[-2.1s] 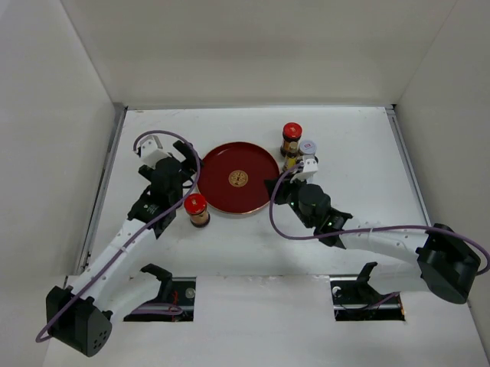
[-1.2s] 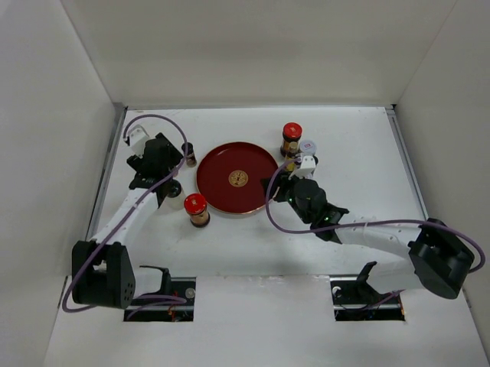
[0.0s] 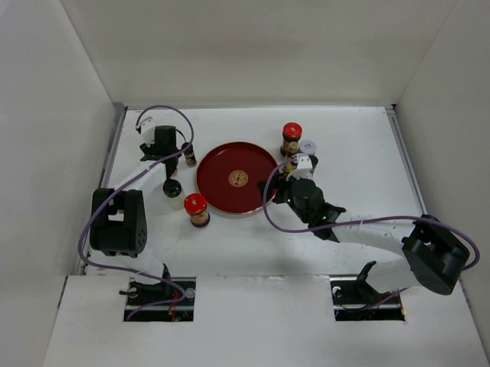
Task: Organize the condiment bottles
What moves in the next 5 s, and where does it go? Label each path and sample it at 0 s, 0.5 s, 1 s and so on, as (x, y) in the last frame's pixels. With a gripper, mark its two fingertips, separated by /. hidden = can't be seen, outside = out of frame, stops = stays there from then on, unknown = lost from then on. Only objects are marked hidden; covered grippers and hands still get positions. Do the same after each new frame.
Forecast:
black-capped spice bottle: (172, 165) hidden hidden hidden (224, 148) stops
robot's left gripper: (160, 158)/(169, 152) (175, 115)/(186, 109) (220, 135)/(231, 131) (218, 143)/(229, 140) (211, 143)/(233, 137) (187, 122)/(204, 114) (174, 145)/(190, 139) (180, 148)/(194, 142) (182, 147)/(192, 143) (191, 133)/(203, 130) (206, 143)/(218, 141)
robot's right gripper: (259, 182)/(276, 180) (262, 181)/(278, 179) (279, 174)/(294, 177) (279, 174)/(294, 177) (278, 175)/(293, 177) (277, 176)/(292, 178) stops

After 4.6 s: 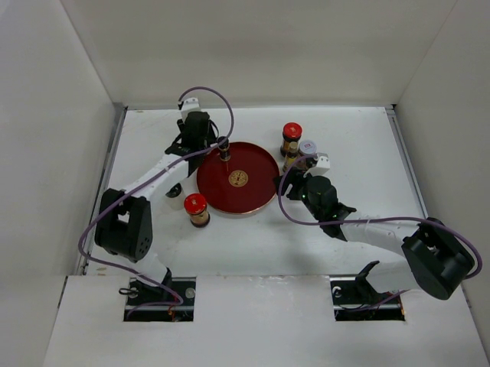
white shaker with black cap: (174, 193) (174, 193) (174, 193) (174, 193) hidden hidden hidden hidden (194, 171) (207, 164) (211, 167)
robot's left gripper: (197, 135)/(209, 132) (206, 143)/(218, 141) (207, 145)/(218, 142) (203, 149)/(220, 145) (195, 142)/(212, 137) (156, 175)/(177, 166) (162, 192)/(181, 184) (164, 188)/(180, 180) (179, 159)/(196, 152) (197, 157)/(213, 153) (200, 161)/(217, 157)

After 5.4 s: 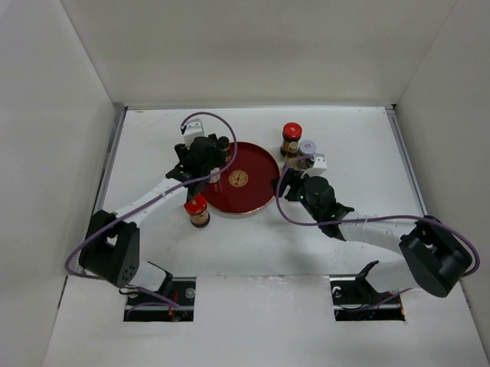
red-lidded sauce jar: (197, 210) (197, 210) (197, 210) (197, 210) (196, 205) (207, 184) stops
robot's left gripper: (195, 158)/(216, 153) (180, 173)/(204, 167) (184, 202)/(213, 200) (183, 205)/(209, 202) (184, 201)/(206, 199) (199, 175)/(220, 175) (199, 173)/(220, 172) (196, 176)/(221, 175) (181, 168)/(202, 162) (171, 185)/(178, 179) (173, 187)/(180, 180)
robot's right gripper: (272, 180)/(288, 181) (272, 180)/(288, 181) (270, 180)/(288, 180) (270, 179)/(288, 180) (269, 180)/(288, 180) (269, 180)/(288, 180) (268, 180)/(287, 181) (267, 181)/(287, 181) (268, 183)/(276, 182) (282, 149)/(286, 149) (289, 144)/(307, 145)

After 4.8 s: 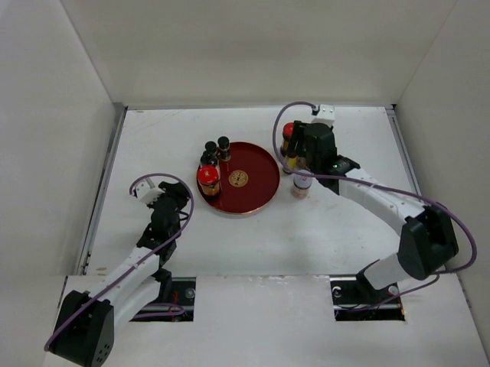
slim yellow-labelled bottle: (291, 158) (291, 158) (291, 158) (266, 140) (243, 141) stops
red-lidded sauce jar: (291, 139) (291, 139) (291, 139) (291, 139) (291, 139) (291, 139) hidden (291, 139) (291, 139) (288, 139) (264, 145)
robot's right gripper: (291, 137)/(309, 139) (289, 147)/(304, 147) (290, 145)/(298, 144) (269, 128)/(278, 127) (239, 131)/(247, 129) (231, 133)/(246, 130) (252, 120)/(275, 119) (284, 128)/(308, 128) (281, 132)/(302, 131) (283, 132)/(300, 132) (256, 138)/(275, 136)

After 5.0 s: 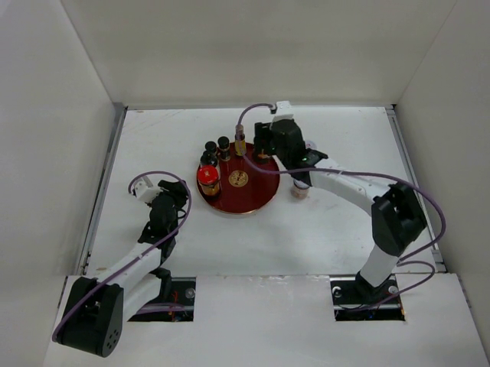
red-lidded sauce jar: (263, 145) (238, 166) (237, 164) stops
white-lidded jar: (302, 184) (302, 184) (302, 184) (302, 184) (302, 184) (302, 184) (291, 177) (271, 165) (256, 156) stops
robot's right gripper: (255, 139)/(274, 136) (228, 159)/(246, 154) (221, 152)/(242, 147) (262, 150)/(266, 149) (292, 175)/(317, 175) (294, 178)/(311, 178) (285, 167)/(303, 166) (250, 150)/(267, 148) (246, 148)/(266, 146) (266, 135)/(285, 135) (303, 133)/(325, 136)

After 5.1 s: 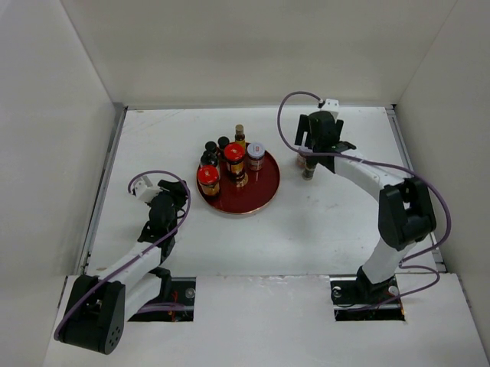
white-lidded jar: (305, 154) (305, 154) (305, 154) (289, 142) (246, 180) (235, 189) stops
black-capped spice bottle: (310, 167) (310, 167) (310, 167) (310, 167) (310, 167) (310, 167) (310, 167) (310, 167) (309, 165) (299, 164) (262, 171)
robot's left gripper: (175, 188)/(182, 181) (176, 189)/(183, 181) (176, 189)/(183, 181) (175, 188)/(183, 181) (168, 190)/(175, 182) (169, 191)/(175, 182) (169, 192)/(176, 183) (170, 192)/(177, 183) (171, 194)/(178, 185) (170, 195)/(179, 183) (168, 198)/(181, 181)
robot's right gripper: (302, 135)/(325, 138) (297, 146)/(317, 147) (300, 144)/(316, 146) (282, 136)/(300, 135) (237, 173)/(254, 167) (226, 186)/(242, 178) (234, 173)/(255, 166) (305, 148)/(326, 151) (306, 158)/(318, 159) (293, 150)/(305, 151) (256, 164)/(268, 162)

